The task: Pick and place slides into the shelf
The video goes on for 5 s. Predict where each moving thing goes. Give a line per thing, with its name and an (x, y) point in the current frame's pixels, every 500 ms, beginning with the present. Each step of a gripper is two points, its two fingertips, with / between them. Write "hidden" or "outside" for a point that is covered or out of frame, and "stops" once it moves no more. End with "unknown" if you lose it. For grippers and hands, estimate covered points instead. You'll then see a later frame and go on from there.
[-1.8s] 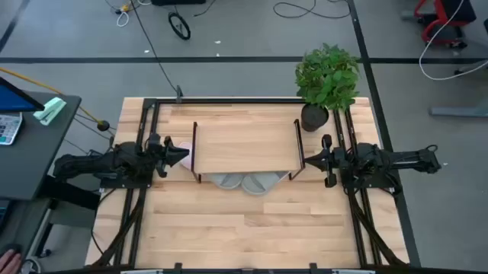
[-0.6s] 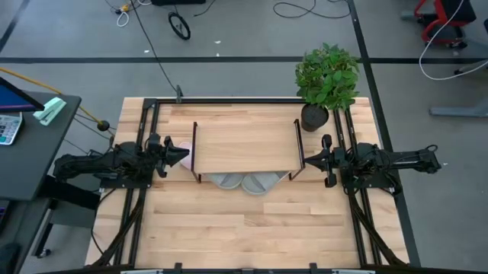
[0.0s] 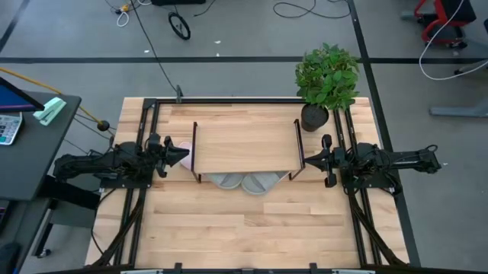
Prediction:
robot's left gripper: (189, 151)/(189, 153) (189, 151)/(189, 153) (189, 151)/(189, 153) (189, 151)/(189, 153) (189, 151)/(189, 153) (189, 150)/(189, 151) (189, 148)/(189, 149) (175, 142)/(175, 143) (166, 143)/(166, 143) stops
robot's right gripper: (304, 161)/(304, 160) (304, 161)/(304, 160) (304, 161)/(304, 160) (304, 161)/(304, 160) (304, 161)/(304, 160) (304, 161)/(304, 160) (304, 159)/(304, 158) (323, 146)/(323, 145) (316, 144)/(317, 144) (315, 149)/(315, 149) (316, 151)/(318, 152)

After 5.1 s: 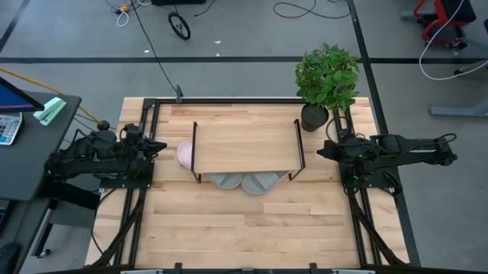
robot's right gripper: (316, 152)/(319, 153) (312, 157)/(316, 158) (306, 158)/(310, 160) (306, 156)/(310, 159) (305, 152)/(310, 156) (302, 152)/(307, 156) (301, 152)/(306, 155) (298, 151)/(303, 155) (301, 152)/(302, 153) stops

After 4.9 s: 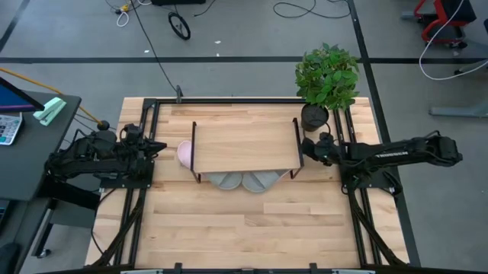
pink slide sandal: hidden (293, 154) (300, 151) (309, 148) (319, 144) (326, 141) (333, 140) (341, 142) (342, 149) (333, 167) (300, 190)
gray slide sandal: (270, 171) (273, 170) (281, 167) (291, 163) (302, 158) (310, 156) (319, 155) (330, 161) (336, 170) (333, 188) (303, 208)
robot's right gripper: (301, 149)/(302, 149) (308, 145)/(309, 146) (316, 140)/(316, 140) (327, 135)/(328, 135) (341, 130)/(341, 130) (350, 127)/(351, 127) (352, 120)/(353, 120) (354, 119)/(354, 119) (348, 130)/(348, 129) (334, 143)/(334, 142) (300, 169)/(300, 169)

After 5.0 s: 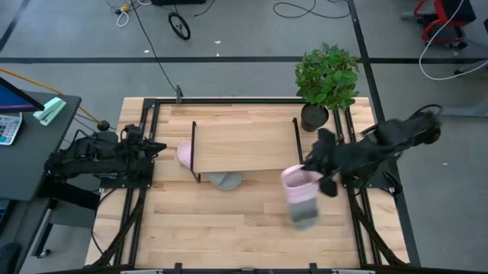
pink slide sandal: (300, 190) (280, 193) (270, 175) (270, 158) (275, 151) (276, 147) (276, 140) (276, 136) (275, 135) (276, 137) (276, 140)
gray slide sandal: (303, 208) (287, 211) (259, 212) (248, 212) stops
robot's right gripper: (300, 169)/(300, 169) (272, 175)/(272, 174) (273, 152)/(273, 152) (272, 129)/(272, 128) (274, 125)/(275, 125) (272, 118)/(272, 117) (273, 110)/(274, 110) stops

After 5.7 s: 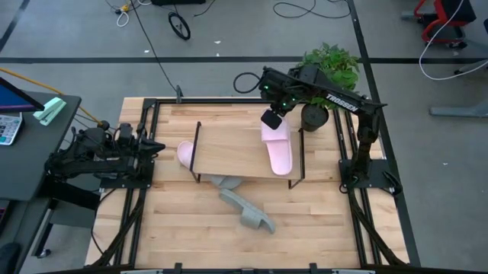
pink slide sandal: (278, 144) (278, 144) (279, 147) (280, 149) (280, 149) (280, 150) stops
robot's right gripper: (276, 110)/(276, 110) (275, 111)/(276, 111) (278, 116)/(279, 115) (280, 115)/(280, 115) (280, 115)/(280, 115) (280, 115)/(280, 115) (284, 121)/(284, 121) (283, 124)/(286, 120) (283, 128)/(287, 122) (265, 137)/(269, 131) (246, 127)/(249, 121)

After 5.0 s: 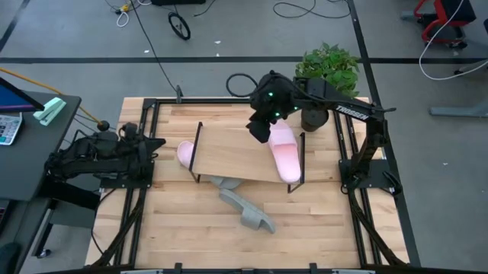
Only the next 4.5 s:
gray slide sandal: (248, 212) (248, 212) (248, 212) (248, 212) (248, 212) (248, 212) (248, 212) (248, 212) (248, 211) (245, 229)
robot's left gripper: (164, 140)/(166, 141) (170, 143)/(174, 145) (178, 150)/(185, 154) (181, 150)/(186, 155) (182, 154)/(186, 160) (183, 160)/(186, 166) (190, 159)/(191, 164) stops
robot's right gripper: (246, 127)/(249, 121) (244, 131)/(247, 123) (244, 139)/(246, 130) (262, 175)/(263, 166) (269, 199)/(272, 190) (271, 230)/(276, 222) (273, 237)/(279, 227) (266, 225)/(273, 215) (264, 228)/(270, 220) (269, 241)/(270, 240)

